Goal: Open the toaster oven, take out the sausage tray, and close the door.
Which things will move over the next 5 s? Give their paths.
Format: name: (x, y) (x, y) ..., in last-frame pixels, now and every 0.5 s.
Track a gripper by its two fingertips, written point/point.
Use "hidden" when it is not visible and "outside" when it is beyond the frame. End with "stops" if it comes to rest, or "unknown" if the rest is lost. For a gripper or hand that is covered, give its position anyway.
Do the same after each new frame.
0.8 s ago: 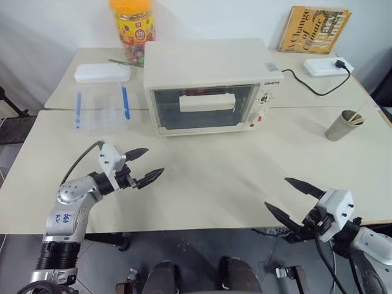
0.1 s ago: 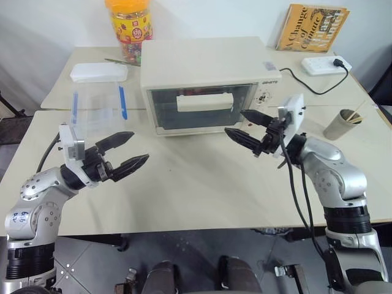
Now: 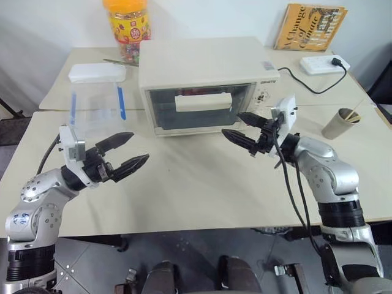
glass toaster oven door with white handle: (198, 109) (192, 110) (193, 120) (194, 130) (194, 144) (193, 156) (191, 157) (188, 158) (186, 159) stops
metal tray with sausages: (197, 92) (192, 93) (192, 93) (192, 93) (191, 93) (189, 93) (185, 93) (181, 94) (180, 93) (178, 96) (179, 109)
left gripper: (134, 134)/(149, 156) (133, 147)/(149, 165) (143, 137)/(154, 149) (153, 126)/(158, 132) (163, 133)/(165, 135) (163, 153)/(167, 156) (141, 144)/(154, 158) (137, 140)/(152, 156) (137, 118)/(151, 134) (139, 103)/(149, 119) (142, 102)/(151, 117)
right gripper: (236, 115)/(221, 130) (219, 108)/(204, 126) (222, 120)/(210, 142) (225, 131)/(215, 159) (248, 140)/(237, 169) (256, 128)/(244, 155) (211, 103)/(211, 115) (194, 96)/(195, 103) (190, 95)/(191, 100) (189, 101)/(190, 104) (192, 120)/(193, 124)

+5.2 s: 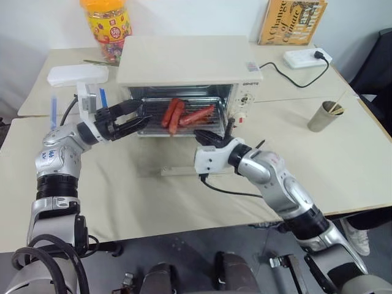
glass toaster oven door with white handle: (186, 157) (188, 156) (190, 154) (190, 154) (190, 154) (190, 154) (191, 151) (195, 140) (195, 117) (195, 109) (199, 109)
metal tray with sausages: (180, 116) (191, 132) (190, 136) (183, 140) (164, 150) (114, 172) (78, 163) (81, 160) (118, 163) (153, 168) (180, 173)
left gripper: (143, 102)/(152, 116) (130, 109)/(138, 123) (156, 142)/(154, 145) (161, 140)/(159, 143) (146, 154)/(145, 157) (100, 183)/(100, 187) (69, 179)/(70, 183) (73, 177)/(74, 180) (107, 176)/(108, 180) (139, 175)/(139, 179) (164, 174)/(164, 176)
right gripper: (194, 131)/(195, 135) (205, 147)/(207, 151) (205, 151)/(208, 154) (201, 153)/(204, 157) (206, 146)/(204, 167) (251, 157)/(248, 165) (242, 164)/(241, 166) (238, 156)/(236, 162) (259, 146)/(253, 163) (278, 150)/(267, 178) (293, 166)/(279, 196)

